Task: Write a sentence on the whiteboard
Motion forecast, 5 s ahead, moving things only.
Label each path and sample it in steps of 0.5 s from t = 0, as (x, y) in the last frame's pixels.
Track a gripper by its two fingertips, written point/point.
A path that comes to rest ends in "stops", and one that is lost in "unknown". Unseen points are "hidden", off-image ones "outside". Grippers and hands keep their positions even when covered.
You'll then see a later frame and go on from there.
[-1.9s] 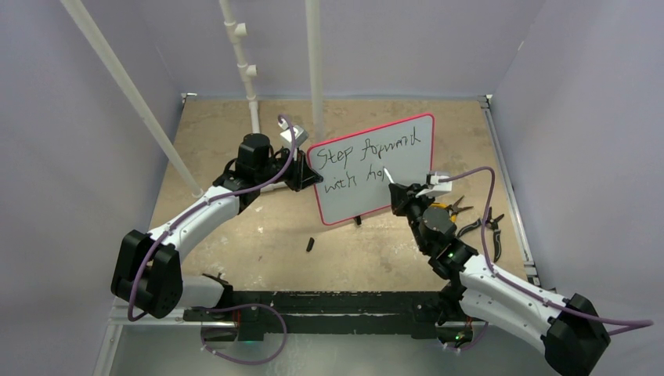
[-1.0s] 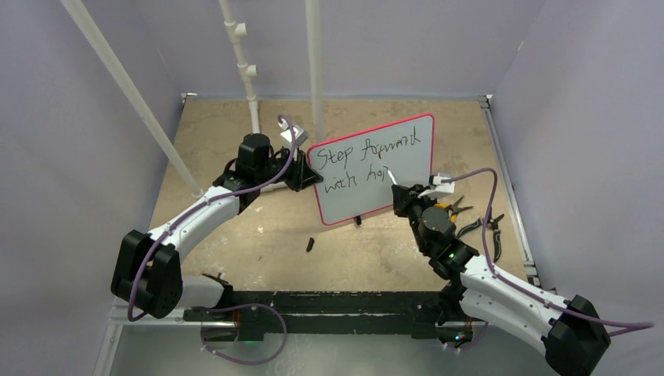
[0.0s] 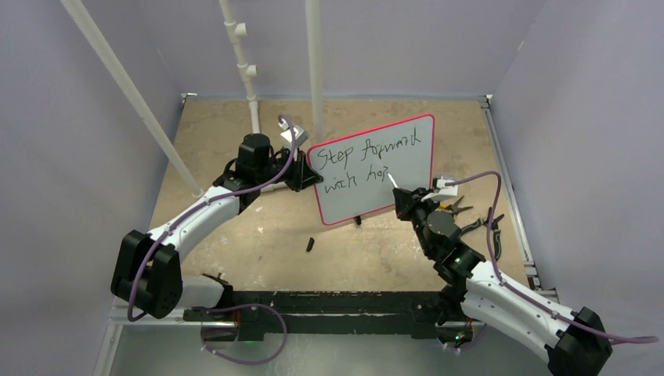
white marker pen: (396, 187) (397, 189) (399, 187) (399, 185) (397, 186) (396, 188) (396, 190) (397, 192) (400, 194) (404, 194) (415, 185)
robot's right gripper: (396, 188)/(398, 188) (398, 189)/(399, 189) (400, 187)/(402, 187) (399, 185)/(400, 185) (396, 187)/(398, 187) (395, 188)/(397, 189) (396, 191)/(397, 191) (398, 193)/(400, 193) (403, 194)/(404, 195) (402, 196)/(404, 197) (416, 184)/(417, 185)

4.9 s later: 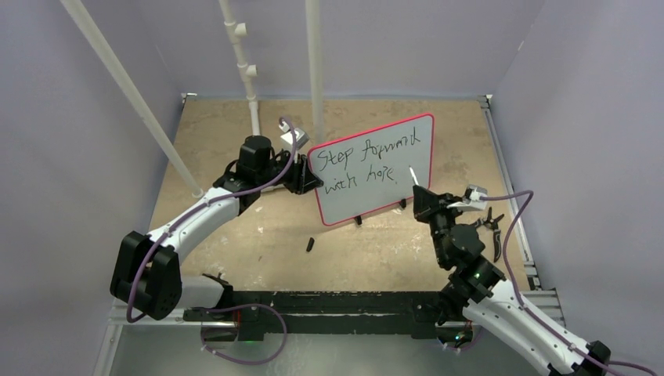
white marker pen: (417, 185) (401, 187) (384, 190) (389, 191) (391, 190) (389, 191) (374, 196) (360, 202) (355, 201) stops
black marker cap: (310, 244) (310, 244) (310, 244) hidden hidden hidden hidden (326, 172) (324, 168) (328, 167) (330, 168)
robot's left gripper: (318, 178)/(323, 182) (303, 181)/(315, 189) (297, 224)/(308, 226) (309, 240)/(319, 243) (310, 238)/(317, 240) (311, 239)/(312, 239) (310, 201)/(311, 201) (323, 166)/(324, 166) (320, 159)/(321, 159) (324, 160)/(324, 159) (327, 161)/(328, 161)
robot's right gripper: (416, 185)/(418, 186) (399, 183)/(400, 183) (383, 191)/(384, 189) (388, 191)/(389, 190) (390, 191)/(391, 190) (389, 191)/(391, 190) (382, 193)/(383, 192) (359, 203)/(360, 202) (354, 201)/(355, 200) stops

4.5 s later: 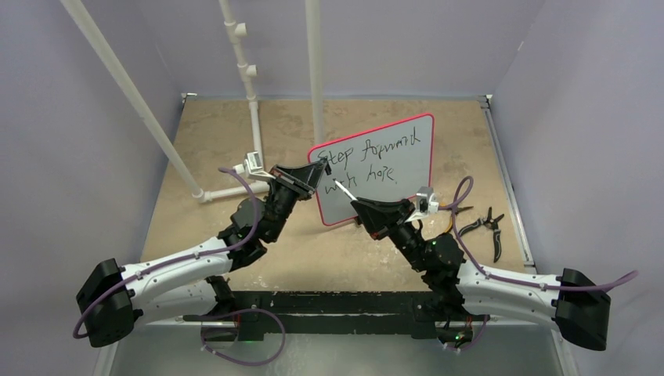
white marker pen: (354, 198) (354, 197) (354, 196) (354, 196) (354, 196) (354, 195) (353, 193) (351, 189) (348, 184) (350, 182) (356, 183)
black marker cap: (328, 167) (330, 169) (332, 169) (332, 169) (332, 169) (333, 169) (334, 170) (335, 168) (332, 163) (334, 162) (342, 163)
robot's left gripper: (324, 160)/(325, 159) (327, 161)/(328, 161) (329, 161)/(329, 161) (328, 161)/(329, 160) (327, 161)/(328, 160) (330, 162)/(331, 162) (330, 163)/(331, 162) (331, 163)/(332, 162) (327, 157)/(328, 157) (327, 158)/(328, 157) (337, 160)/(339, 161)
robot's right gripper: (354, 199)/(355, 198) (354, 198)/(355, 197) (354, 196)/(355, 196) (354, 196)/(355, 196) (354, 196)/(355, 196) (354, 196)/(355, 195) (353, 195)/(355, 194) (353, 190)/(354, 189) (349, 182)/(350, 181) (347, 181)/(349, 180) (356, 178)/(357, 177)

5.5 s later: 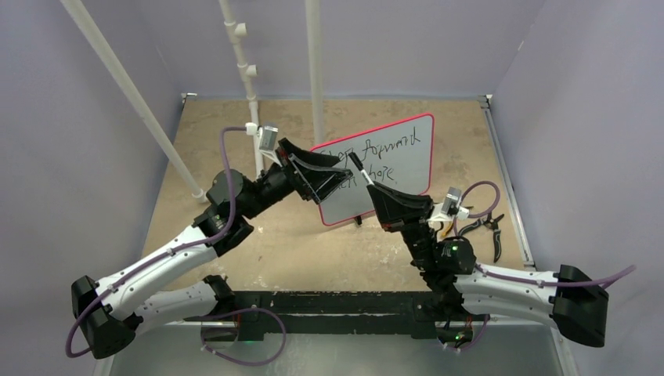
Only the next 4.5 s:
white marker pen: (371, 185) (373, 197) (372, 203) (369, 204) (365, 206) (360, 206) (357, 205) (357, 204) (357, 192) (357, 190)
black marker cap: (356, 161) (354, 176) (352, 183) (349, 186) (344, 188) (339, 189) (336, 188) (337, 187) (336, 172) (337, 170)
robot's left gripper: (339, 157)/(350, 170) (347, 166)/(358, 182) (353, 170)/(357, 181) (355, 176)/(356, 178) (350, 182)/(351, 184) (344, 185)/(345, 187) (343, 185)/(343, 187) (344, 187)/(345, 189) (352, 202)/(357, 214) (350, 187)/(356, 203)
robot's right gripper: (370, 183)/(371, 182) (373, 199)/(373, 197) (369, 201)/(370, 199) (367, 203)/(368, 201) (363, 204)/(363, 203) (355, 204)/(356, 203) (353, 203)/(354, 201) (353, 202)/(354, 200) (354, 190)/(355, 188) (355, 189)/(356, 188)

